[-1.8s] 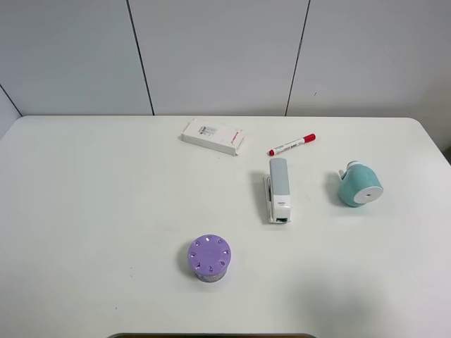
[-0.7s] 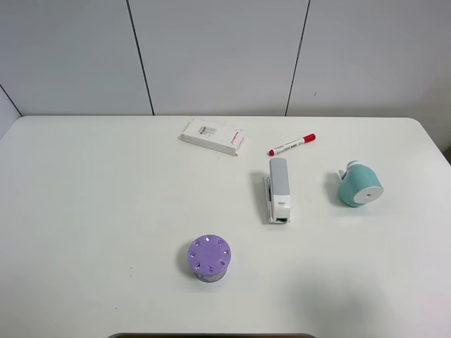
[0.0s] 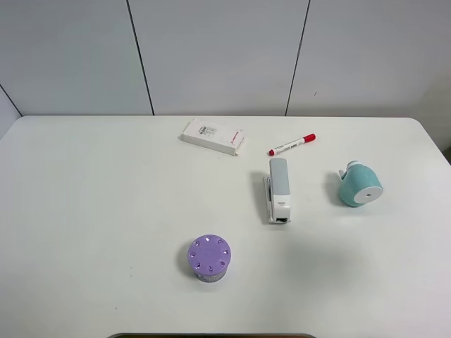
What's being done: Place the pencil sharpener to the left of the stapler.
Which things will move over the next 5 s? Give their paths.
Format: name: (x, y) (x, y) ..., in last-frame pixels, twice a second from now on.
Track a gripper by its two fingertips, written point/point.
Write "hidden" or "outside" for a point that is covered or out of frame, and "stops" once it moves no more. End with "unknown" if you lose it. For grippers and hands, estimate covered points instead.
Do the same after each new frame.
black robot gripper: outside (428, 155)/(450, 152) (390, 142)/(446, 137) (373, 157)/(423, 152) (355, 172)/(400, 167) (340, 185)/(382, 181) (340, 193)/(383, 188) (339, 198)/(382, 193) stops

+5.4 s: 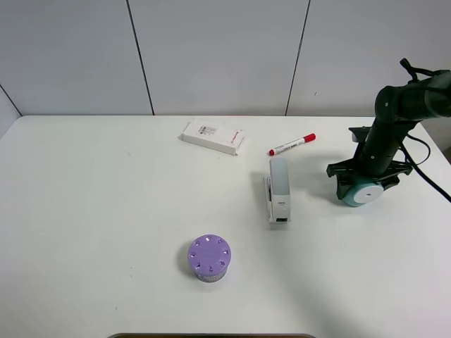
teal pencil sharpener: (360, 184) (364, 178) (372, 160) (361, 131) (321, 103) (261, 121) (237, 151) (227, 177) (225, 190) (225, 195) (224, 194)
black robot gripper: (340, 199)/(379, 192) (343, 193)/(384, 186) (349, 175)/(392, 168) (337, 147)/(383, 138) (296, 121)/(344, 107) (241, 144)/(281, 123) (219, 175)/(255, 153) (213, 201)/(244, 179) (211, 212)/(241, 191) stops

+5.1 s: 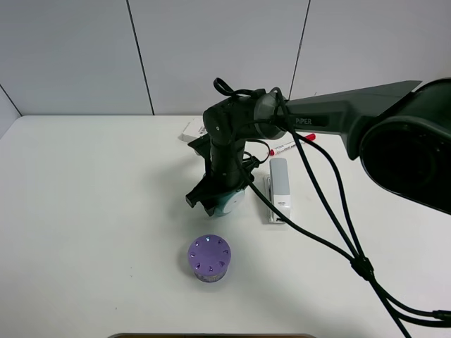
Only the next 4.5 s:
black robot gripper: (211, 215)/(240, 194) (209, 216)/(242, 193) (208, 209)/(243, 187) (217, 189)/(254, 166) (244, 128)/(292, 106) (300, 74)/(361, 54) outside outside outside outside

